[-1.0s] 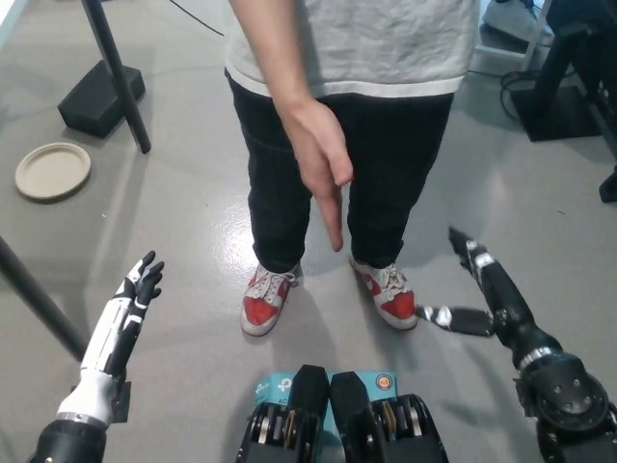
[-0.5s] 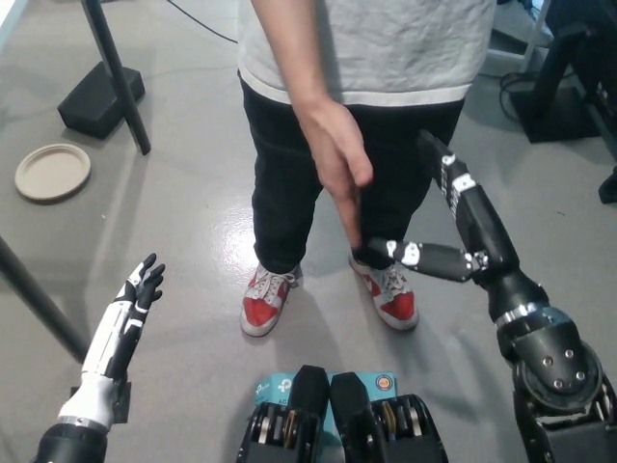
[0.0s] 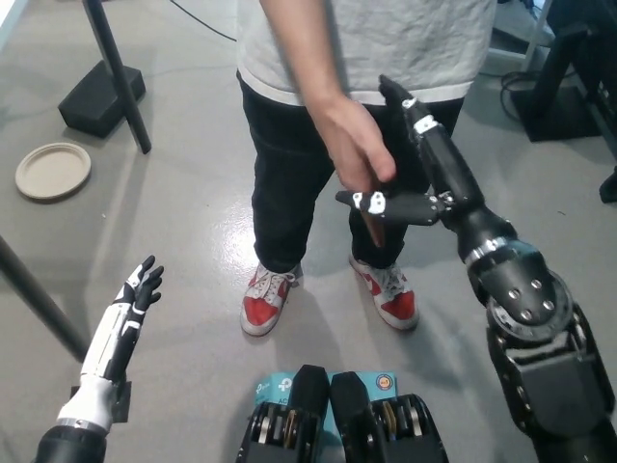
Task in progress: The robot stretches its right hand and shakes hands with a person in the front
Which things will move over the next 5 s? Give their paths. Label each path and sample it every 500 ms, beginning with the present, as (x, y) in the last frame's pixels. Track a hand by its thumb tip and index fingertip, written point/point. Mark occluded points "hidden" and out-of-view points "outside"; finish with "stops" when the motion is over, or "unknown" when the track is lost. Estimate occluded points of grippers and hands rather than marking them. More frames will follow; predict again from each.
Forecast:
left robot hand: (159, 280)/(152, 257) (159, 279)/(153, 256) (160, 275)/(153, 252) (159, 269)/(153, 246) (160, 267)/(154, 245) (159, 268)/(153, 246) (159, 273)/(153, 251) (160, 284)/(154, 261) (161, 292)/(155, 265) (163, 302)/(156, 271) (166, 305)/(157, 273)
right robot hand: (337, 196)/(382, 77) (317, 193)/(355, 91) (308, 165)/(341, 64) (312, 124)/(335, 47) (309, 88)/(331, 16) (295, 73)/(330, 0) (290, 114)/(324, 42) (280, 156)/(307, 81) (258, 137)/(281, 28) (266, 146)/(286, 33) (284, 174)/(308, 89)
human hand: (388, 177)/(380, 244) (429, 154)/(403, 220) (438, 129)/(399, 189) (428, 117)/(389, 177) (437, 100)/(398, 157) (458, 86)/(415, 139) (438, 98)/(402, 159) (393, 117)/(372, 181) (413, 115)/(376, 169) (432, 134)/(387, 186) (411, 141)/(382, 203)

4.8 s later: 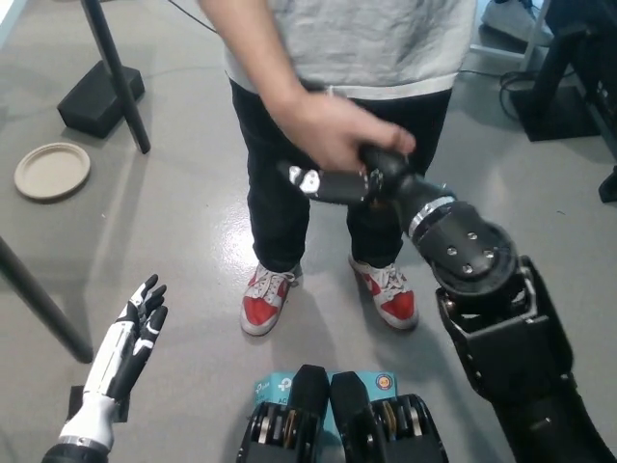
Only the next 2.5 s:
left robot hand: (165, 308)/(156, 276) (169, 302)/(157, 268) (172, 296)/(158, 260) (173, 293)/(160, 256) (173, 280)/(162, 243) (174, 279)/(161, 242)
right robot hand: (280, 166)/(299, 83) (290, 187)/(321, 97) (318, 210)/(359, 112) (404, 251)/(447, 155) (418, 298)/(455, 218) (418, 305)/(454, 227)
human hand: (413, 145)/(380, 205) (408, 137)/(385, 200) (397, 125)/(386, 201) (332, 124)/(335, 219) (231, 104)/(230, 137) outside

